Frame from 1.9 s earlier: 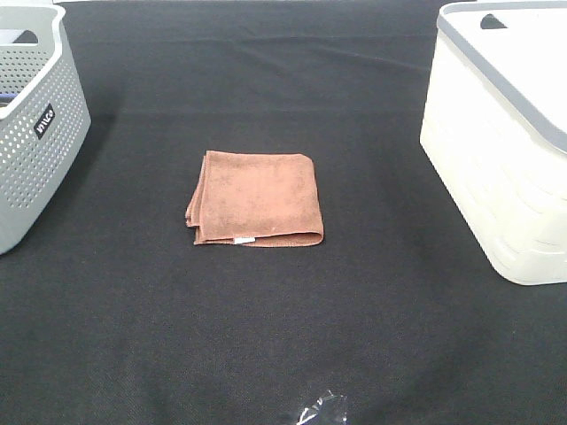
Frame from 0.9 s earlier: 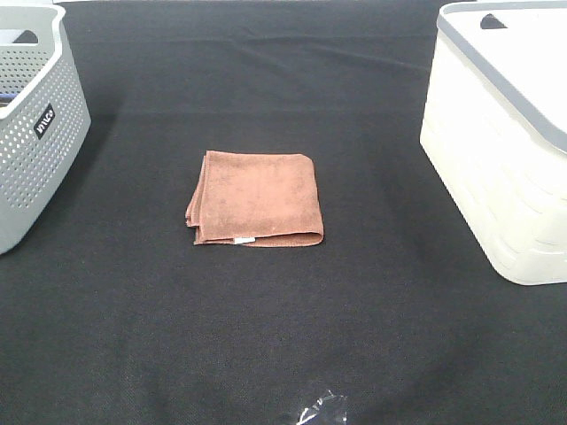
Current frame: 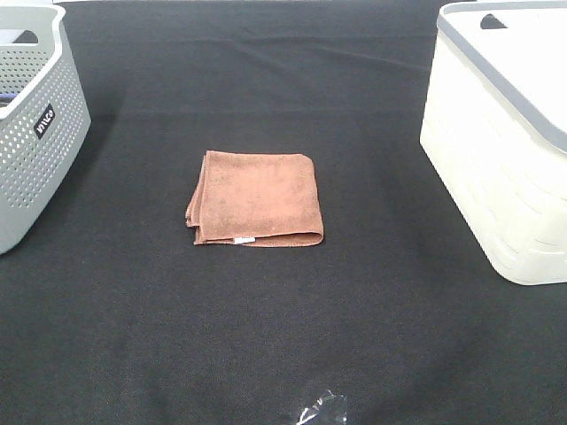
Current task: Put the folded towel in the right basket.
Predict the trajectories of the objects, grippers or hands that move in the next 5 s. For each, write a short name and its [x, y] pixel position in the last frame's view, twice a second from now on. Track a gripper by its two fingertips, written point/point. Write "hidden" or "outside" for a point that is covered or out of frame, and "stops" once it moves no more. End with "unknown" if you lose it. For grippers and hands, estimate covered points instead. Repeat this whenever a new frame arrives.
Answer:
black robot gripper: outside outside outside outside outside outside [349, 85]/[432, 120] [305, 139]/[373, 168] [287, 161]/[347, 184] [281, 174]/[338, 195] [235, 170]/[296, 192]

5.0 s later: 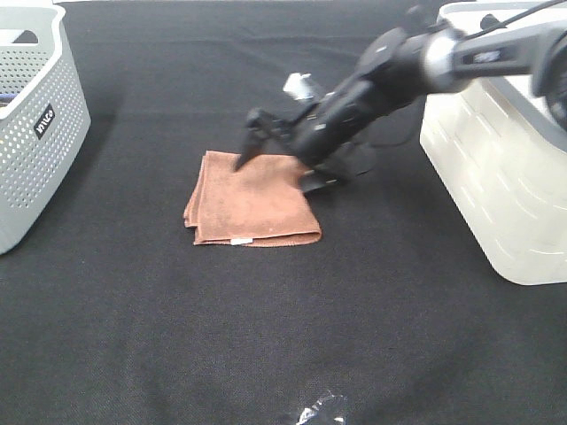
folded brown towel: [252, 200] [218, 203] [215, 204] [215, 204] [218, 198] [234, 109] hidden [563, 51] [555, 113] [554, 118] [554, 119]
black robot gripper: [235, 170]/[296, 192] [220, 200]/[229, 202] [219, 202]/[225, 203] [219, 202]/[225, 203] [215, 187]/[222, 189] [224, 79]/[231, 83] outside outside [548, 52]/[565, 58] [548, 51]/[565, 57] outside

